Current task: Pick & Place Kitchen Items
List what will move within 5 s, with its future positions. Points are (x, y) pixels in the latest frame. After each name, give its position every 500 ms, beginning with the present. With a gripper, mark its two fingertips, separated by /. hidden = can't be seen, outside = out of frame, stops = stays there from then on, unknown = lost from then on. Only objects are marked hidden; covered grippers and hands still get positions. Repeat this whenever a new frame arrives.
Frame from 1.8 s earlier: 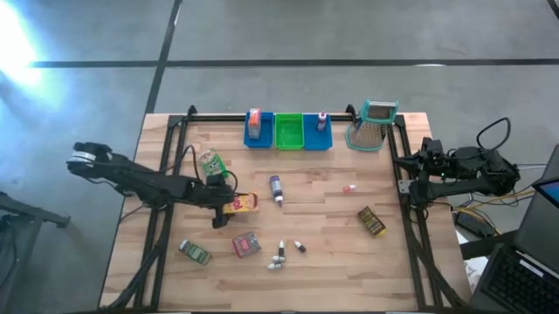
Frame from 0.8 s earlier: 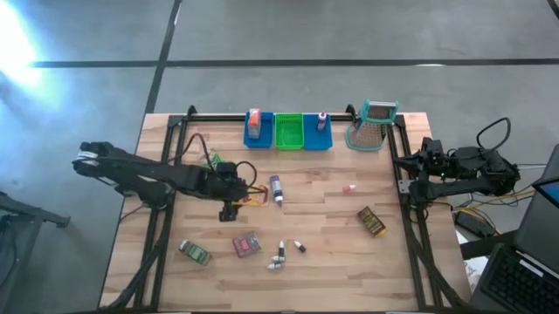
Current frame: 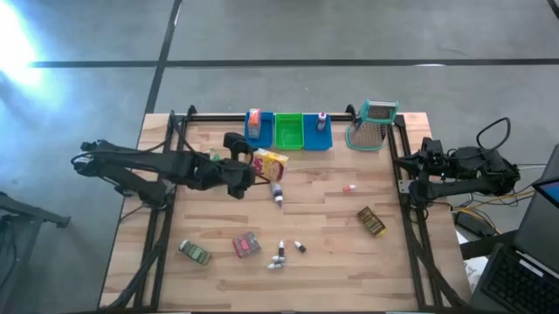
yellow and orange box: (269, 164) (278, 160) (285, 162) (251, 160) (244, 167) (245, 171) stops
robot's left gripper: (258, 147)/(257, 169) (270, 144)/(261, 156) (281, 147)/(269, 155) (254, 148)/(236, 153) (255, 159)/(236, 162) (256, 162)/(237, 165) (256, 162)/(237, 165) (256, 162)/(237, 165) (258, 162)/(239, 165) stops
robot's right gripper: (392, 161)/(392, 161) (395, 153)/(395, 153) (369, 170)/(369, 170) (359, 166)/(359, 166) (361, 166)/(361, 166) (373, 165)/(373, 165) (382, 158)/(382, 158) stops

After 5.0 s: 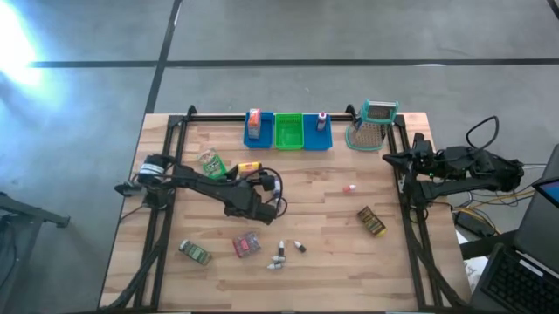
robot's left gripper: (261, 164)/(239, 164) (261, 164)/(239, 164) (262, 162)/(240, 160) (263, 160)/(241, 158) (262, 158)/(240, 156) (257, 153)/(236, 156) (256, 158)/(238, 167) (264, 144)/(261, 164) (264, 149)/(267, 173) (262, 158)/(269, 183) (263, 161)/(268, 188)

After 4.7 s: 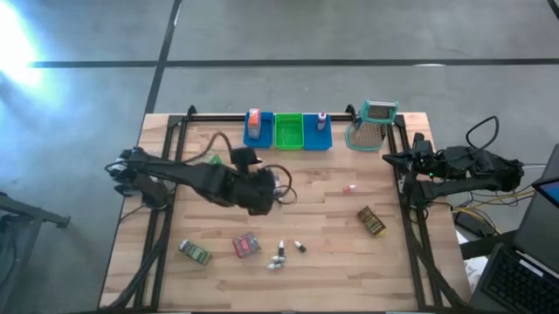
yellow and orange box: (251, 169) (251, 169) (251, 169) (251, 169) (251, 169) (251, 169) (251, 169) (252, 167) (255, 163) (268, 144) (271, 123)
robot's left gripper: (262, 161)/(268, 187) (256, 163)/(262, 188) (246, 160)/(252, 184) (246, 151)/(250, 174) (245, 154)/(246, 176) (245, 154)/(247, 175) (247, 156)/(248, 174) (246, 157)/(248, 170) (248, 157)/(252, 166) (262, 141)/(269, 147) (260, 119)/(268, 121)

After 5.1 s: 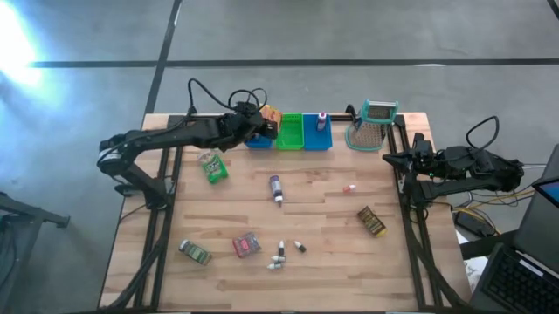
robot's left gripper: (258, 118)/(267, 119) (256, 115)/(265, 116) (255, 117)/(264, 117) (256, 121)/(265, 121) (255, 120)/(264, 120) (256, 120)/(265, 121) (257, 117)/(270, 120) (253, 115)/(264, 124) (218, 122)/(230, 133) (215, 134)/(229, 142) (208, 152)/(224, 152)

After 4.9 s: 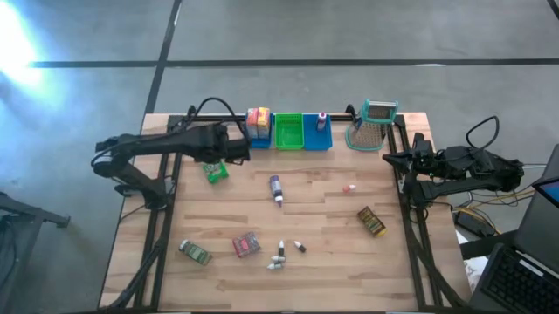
robot's left gripper: (210, 148)/(225, 151) (210, 163)/(230, 154) (205, 171)/(224, 161) (205, 174)/(224, 164) (205, 172)/(224, 163) (205, 173)/(224, 164) (204, 178)/(223, 169) (205, 179)/(223, 170) (205, 178)/(223, 168) (206, 179)/(223, 168) (209, 180)/(224, 173)

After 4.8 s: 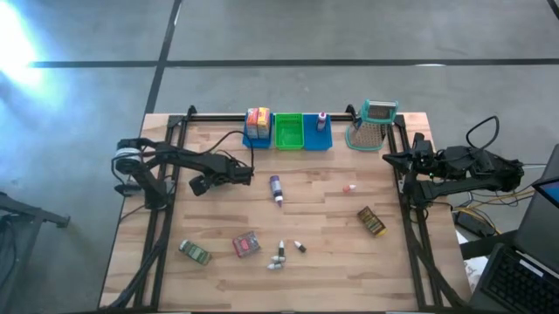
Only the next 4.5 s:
bright green carton: hidden (217, 171) (226, 162) (235, 153) (230, 150) (234, 156) (238, 162) (239, 167) stops
robot's left gripper: (207, 178)/(222, 170) (209, 186)/(227, 184) (230, 170)/(231, 188) (228, 137)/(222, 155) (234, 136)/(217, 143) (244, 143)/(226, 146) (248, 150)/(231, 154) (248, 156)/(230, 159) stops

